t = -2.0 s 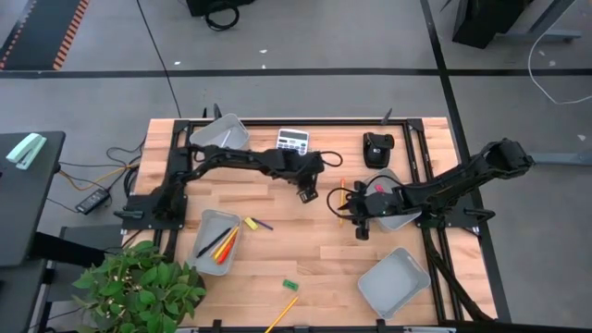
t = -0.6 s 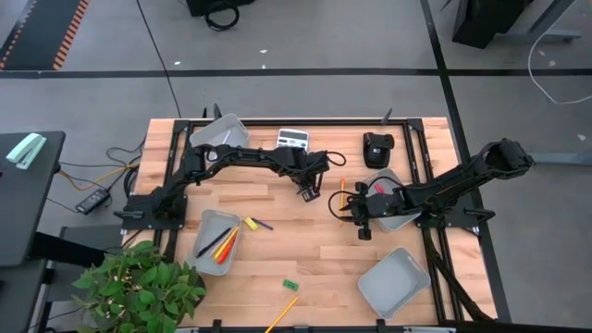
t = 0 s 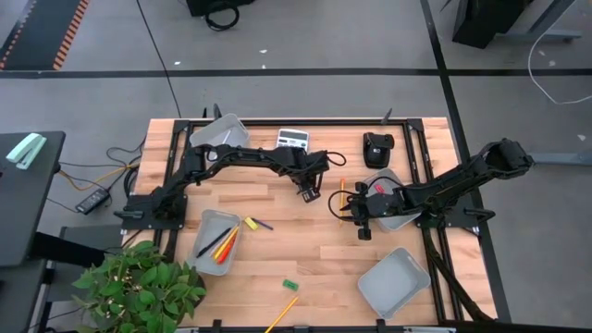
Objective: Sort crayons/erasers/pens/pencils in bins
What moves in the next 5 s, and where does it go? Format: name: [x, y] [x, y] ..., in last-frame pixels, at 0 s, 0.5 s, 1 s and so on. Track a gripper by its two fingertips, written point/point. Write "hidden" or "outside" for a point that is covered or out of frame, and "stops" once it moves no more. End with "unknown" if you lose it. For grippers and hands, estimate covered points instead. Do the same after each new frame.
robot's left gripper: [307, 179]/[309, 183] [306, 182]/[308, 185] [307, 184]/[307, 185] [323, 192]/[323, 194] [329, 187]/[329, 188] [343, 200]/[342, 201] [361, 192]/[360, 192] [358, 201]/[357, 202] [334, 201]/[333, 202] [328, 185]/[328, 185] [337, 161]/[337, 161]
robot's right gripper: [340, 217]/[340, 210] [341, 217]/[340, 210] [340, 215]/[340, 208] [341, 211]/[342, 205] [347, 203]/[349, 197] [369, 206]/[371, 201] [375, 223]/[374, 217] [381, 221]/[381, 214] [395, 211]/[397, 205] [399, 222]/[401, 216] [394, 214]/[396, 207]

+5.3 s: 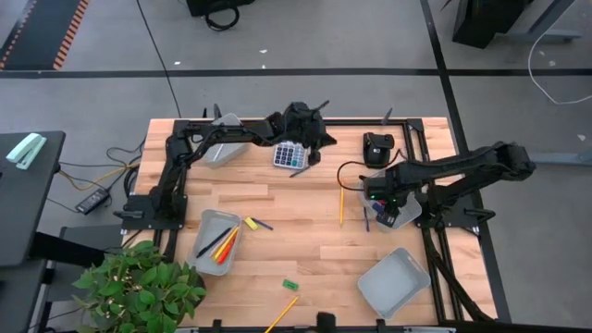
black pen: hidden hidden hidden hidden hidden hidden hidden [394, 271] [394, 294] [384, 291] [385, 289]
robot's left gripper: [336, 141]/[336, 143] [329, 138]/[329, 139] [329, 136]/[329, 137] [327, 131]/[327, 132] [327, 132]/[328, 132] [328, 131]/[328, 132] [328, 140]/[328, 141] [333, 174]/[333, 174] [336, 158]/[336, 159] [321, 176]/[321, 177] [305, 184]/[305, 184]
robot's right gripper: [389, 213]/[393, 205] [393, 218]/[396, 209] [392, 219]/[395, 211] [389, 219]/[392, 211] [390, 215]/[390, 215] [386, 210]/[386, 210] [392, 226]/[392, 226] [399, 278]/[399, 277] [401, 297]/[401, 296] [391, 286]/[397, 276] [355, 239]/[362, 232]

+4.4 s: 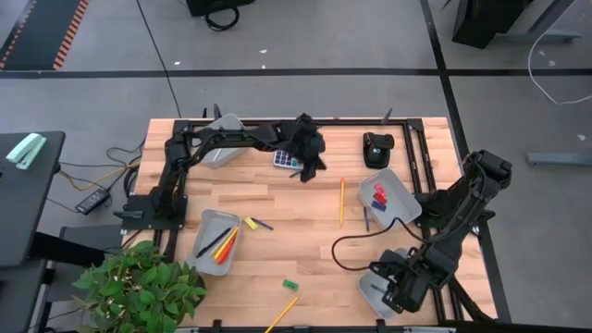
yellow pencil with red eraser cap: [342, 202] [342, 202] [342, 202] [342, 202] [342, 202] [342, 202] [350, 201] [355, 200] [354, 198] [354, 196] [354, 193]
purple crayon: [366, 219] [366, 219] [366, 219] [366, 219] [366, 219] [366, 219] [361, 223] [356, 224] stops
robot's left gripper: [326, 169]/[326, 170] [308, 186]/[308, 186] [300, 174]/[300, 175] [298, 175]/[298, 177] [291, 173]/[291, 173] stops
robot's right gripper: [394, 291]/[399, 282] [358, 244]/[365, 237] [349, 228]/[356, 221] [342, 217]/[349, 211] [338, 218]/[346, 214] [337, 187]/[344, 183] [337, 191]/[342, 189] [343, 175]/[349, 171] [357, 182]/[364, 180] [353, 187]/[360, 185] [351, 176]/[355, 174]

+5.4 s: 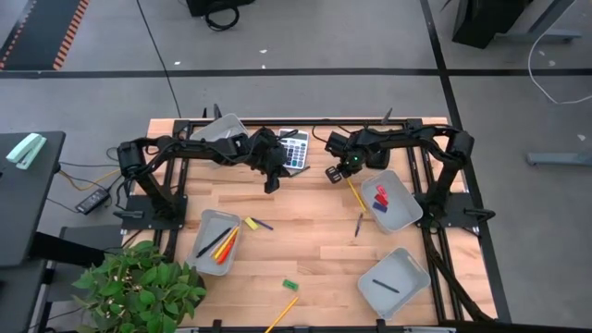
yellow pencil with red eraser cap: [354, 192] [343, 194] [324, 179] [326, 168] [318, 153] [307, 149] [306, 147] [304, 148] [303, 147] [298, 145] [273, 135]
robot's left gripper: [289, 175]/[289, 176] [288, 176]/[289, 177] [287, 177]/[287, 178] [287, 165]/[287, 166] [293, 147]/[294, 147] [300, 146]/[302, 153] [301, 143]/[303, 153] [308, 138]/[310, 148] [311, 144]/[312, 146] [311, 146]/[311, 147] [282, 141]/[282, 142]
robot's right gripper: [344, 176]/[345, 175] [331, 177]/[333, 176] [310, 166]/[310, 165] [311, 158]/[311, 157] [313, 141]/[313, 139] [298, 140]/[298, 138] [299, 135]/[299, 134] [297, 138]/[297, 136] [298, 137]/[298, 136] [305, 145]/[305, 143] [326, 184]/[326, 183]

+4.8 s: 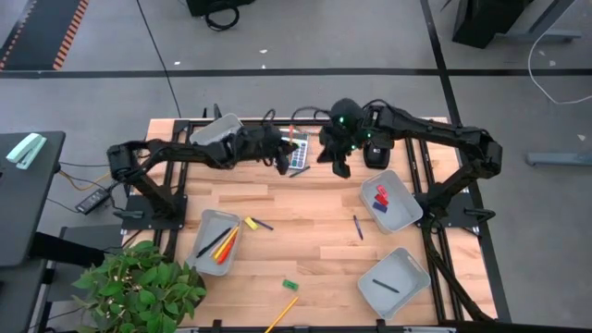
yellow pencil with red eraser cap: [290, 142] [248, 125] [220, 128] [220, 133] [219, 139] [219, 139] [217, 139] [216, 139] [217, 139] [222, 139] [226, 139]
robot's left gripper: [299, 147]/[299, 148] [253, 130]/[254, 131] [221, 134]/[222, 135] [219, 134]/[221, 135] [219, 140]/[221, 141] [218, 138]/[222, 140] [210, 139]/[219, 146] [208, 144]/[216, 150] [210, 146]/[214, 149] [218, 137]/[220, 138] [220, 135]/[223, 137]
robot's right gripper: [318, 164]/[318, 162] [316, 196]/[316, 195] [316, 205]/[316, 203] [317, 207]/[317, 206] [318, 217]/[318, 216] [318, 217]/[318, 216] [318, 215]/[317, 213] [317, 212]/[316, 210] [316, 208]/[316, 207] stops

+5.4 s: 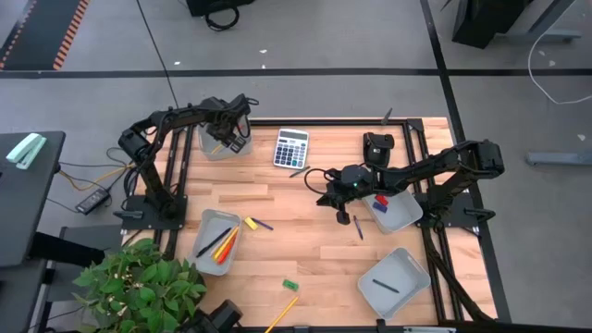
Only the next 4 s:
robot's left gripper: [219, 137]/[225, 142] [236, 138]/[240, 143] [267, 166]/[269, 171] [281, 210]/[281, 216] [281, 243]/[281, 248] [292, 271]/[292, 273] [286, 292]/[286, 292] [286, 299]/[286, 299] [290, 299]/[292, 304]
robot's right gripper: [317, 205]/[317, 203] [318, 205]/[318, 203] [320, 209]/[320, 207] [320, 205]/[321, 203] [317, 197]/[317, 195] [310, 204]/[311, 202] [319, 238]/[319, 236] [324, 249]/[323, 247] [325, 249]/[324, 247]

